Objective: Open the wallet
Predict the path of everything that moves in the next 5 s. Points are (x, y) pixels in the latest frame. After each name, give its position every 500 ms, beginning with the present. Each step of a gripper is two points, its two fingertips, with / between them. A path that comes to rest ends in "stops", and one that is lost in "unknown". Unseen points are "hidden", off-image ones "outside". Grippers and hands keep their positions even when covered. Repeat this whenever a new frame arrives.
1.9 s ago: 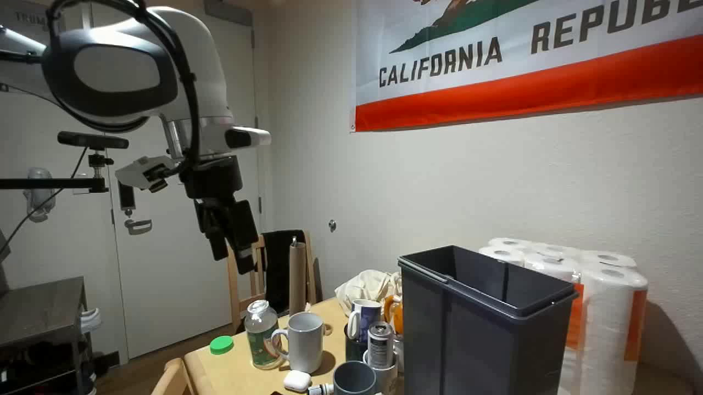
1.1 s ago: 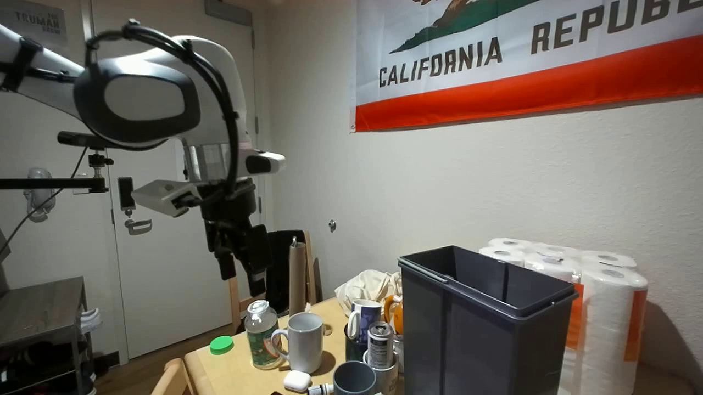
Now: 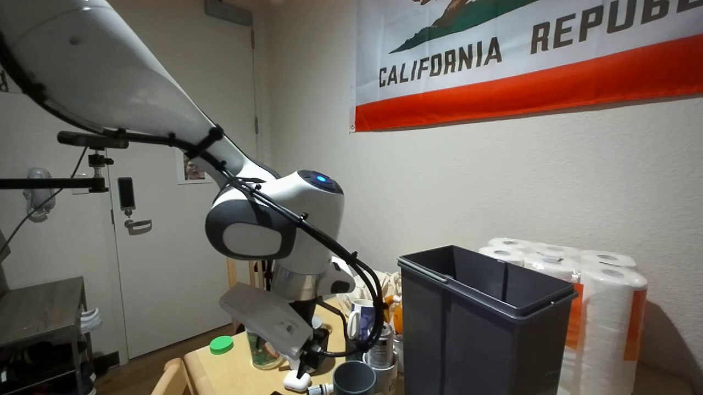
gripper: (301, 373)/(263, 347) (300, 377)/(263, 351) outside/(269, 368) outside outside outside outside outside outside/(271, 392) outside/(265, 380) outside

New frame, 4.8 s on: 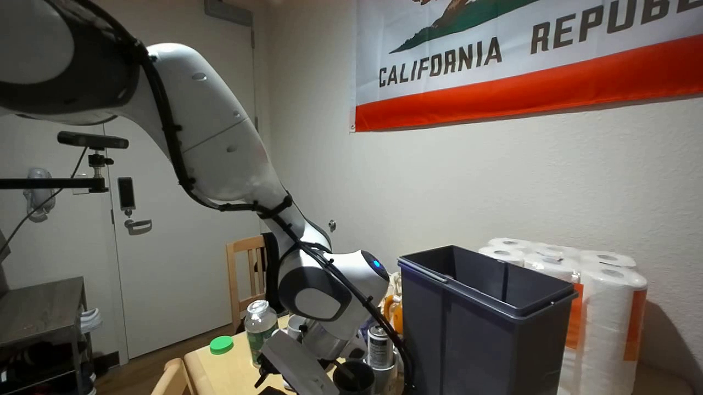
black wallet: (272, 394) (272, 394) (271, 394) (270, 394) (268, 393) (265, 392) (260, 389) (255, 386) (249, 388) stops
gripper: outside/(261, 387) outside outside outside/(247, 394) outside/(239, 387) outside/(240, 370) (264, 382)/(237, 352) (253, 374)/(224, 349) (223, 378)/(195, 353) (226, 381)/(197, 356) (252, 370)/(218, 352)

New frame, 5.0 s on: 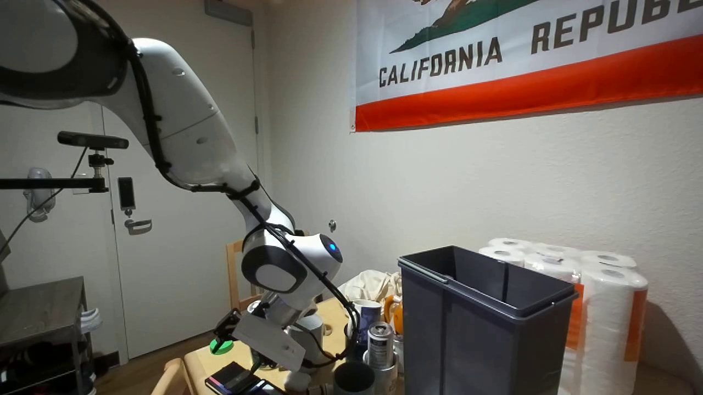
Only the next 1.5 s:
gripper: (252, 370)/(218, 352) (270, 337)/(232, 325) (298, 299)/(259, 292) (312, 291)/(274, 289)

